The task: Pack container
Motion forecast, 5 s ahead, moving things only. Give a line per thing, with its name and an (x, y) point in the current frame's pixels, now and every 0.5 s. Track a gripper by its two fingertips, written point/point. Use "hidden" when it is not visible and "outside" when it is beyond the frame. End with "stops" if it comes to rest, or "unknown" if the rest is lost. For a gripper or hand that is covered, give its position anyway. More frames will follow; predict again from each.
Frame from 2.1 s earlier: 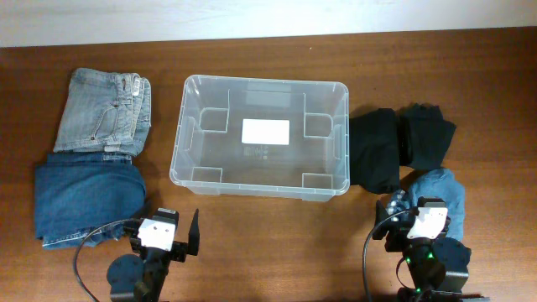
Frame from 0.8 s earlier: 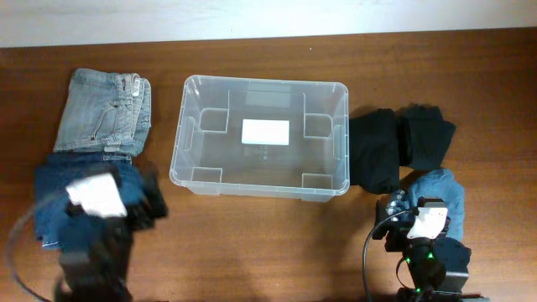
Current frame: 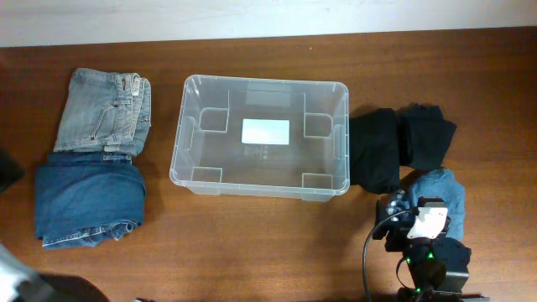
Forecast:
dark blue folded jeans: (89, 200) (89, 200) (91, 199) (97, 189) (96, 80) (237, 93) (274, 128) (260, 139) (248, 142) (243, 143) (243, 143)
robot's left gripper: outside/(19, 171) (26, 226)/(51, 198) (58, 204)/(67, 191) (63, 182)/(63, 180) (76, 68)/(80, 69) (253, 70)/(258, 69) (276, 111)/(283, 110) (163, 113)/(186, 108) (24, 124)/(54, 101) (34, 131)/(53, 111) (102, 110)/(103, 109)

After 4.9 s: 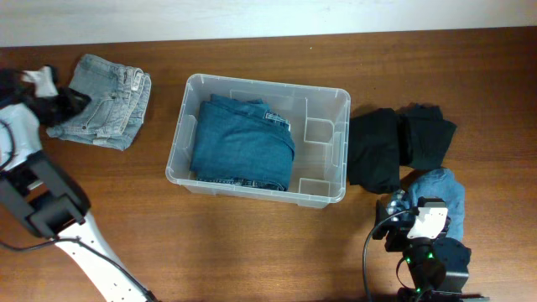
light blue folded jeans: (101, 102) (106, 118) (104, 122) (103, 123) (103, 123) (103, 123) (128, 121) (187, 109) (254, 94) (321, 80) (294, 105)
robot's left gripper: (83, 102)/(89, 98) (108, 150)/(108, 150) (46, 115)/(72, 104) (61, 134)/(80, 124) (66, 140)/(84, 129) (56, 148)/(73, 135) (109, 131)/(110, 131) (100, 123)/(101, 121) (140, 49)/(142, 49) (307, 57)/(309, 59) (308, 82)/(310, 84)

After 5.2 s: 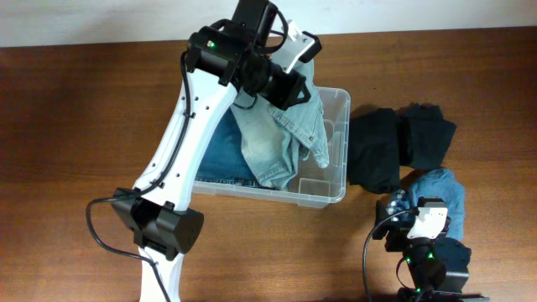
light blue folded jeans: (283, 116) (335, 88) (299, 113) (255, 132) (244, 136) stops
robot's left gripper: (308, 92)/(310, 93) (345, 71)/(348, 73) (301, 95)/(304, 97) (220, 101)/(223, 103) (180, 111)/(198, 119) (195, 119)/(207, 123) (211, 136)/(221, 139) (204, 65)/(221, 71) (213, 113)/(226, 118) (198, 119)/(214, 123) (204, 147)/(219, 151)

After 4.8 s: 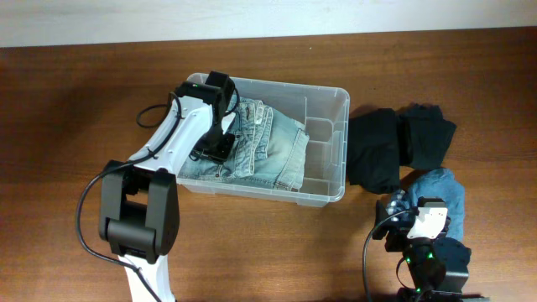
light blue folded jeans: (241, 137) (241, 137) (241, 137) (241, 137) (241, 137) (241, 137) (241, 137) (241, 137) (241, 137) (274, 133) (287, 131)
clear plastic bin: (258, 138) (258, 139) (258, 139) (258, 139) (258, 139) (258, 139) (258, 139) (258, 139) (258, 139) (290, 134) (305, 131)
large black folded garment: (374, 150) (374, 150) (374, 150) (374, 150) (374, 150) (375, 149) (376, 130) (337, 99) (241, 132) (258, 134) (270, 129)
robot's left gripper: (205, 158)/(219, 163) (181, 53)/(211, 59) (63, 41)/(123, 35) stops
robot's right gripper: (379, 202)/(420, 202) (379, 202)/(420, 202) (379, 193)/(420, 191) (378, 158)/(417, 159) (382, 121)/(413, 139) (364, 147)/(380, 157) (387, 123)/(391, 125) (285, 93)/(288, 93) (220, 141)/(224, 142) (256, 141)/(269, 142) (335, 95)/(379, 99)

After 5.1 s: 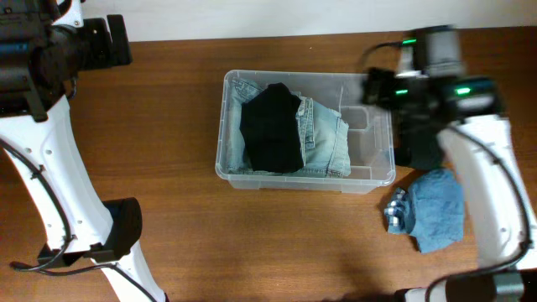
small black folded garment: (424, 137) (423, 137) (420, 137) (418, 115) (415, 93) (340, 108) (347, 130) stops
robot's right gripper: (373, 88)/(416, 100) (432, 118)/(457, 145) (426, 122)/(437, 135) (422, 131)/(424, 133) (422, 87)/(422, 88) (344, 100)/(344, 101) (358, 111)/(368, 116) (377, 94)/(404, 106) (489, 137)/(517, 175) (439, 190)/(463, 223) (427, 203)/(442, 226)

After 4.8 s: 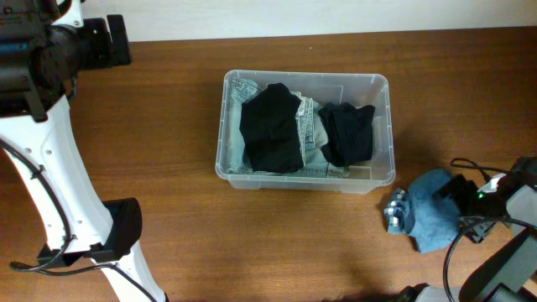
blue garment with plaid trim: (426, 210) (415, 211) (416, 120) (314, 113) (323, 124) stops
robot's right gripper: (433, 195)/(455, 225) (426, 207)/(427, 209) (423, 108)/(424, 108) (323, 112)/(324, 112) (331, 121)/(338, 123) (350, 89)/(388, 96) (376, 115)/(422, 117) (425, 177)/(487, 172) (402, 197)/(450, 202) (385, 206)/(427, 210) (381, 218)/(423, 222)

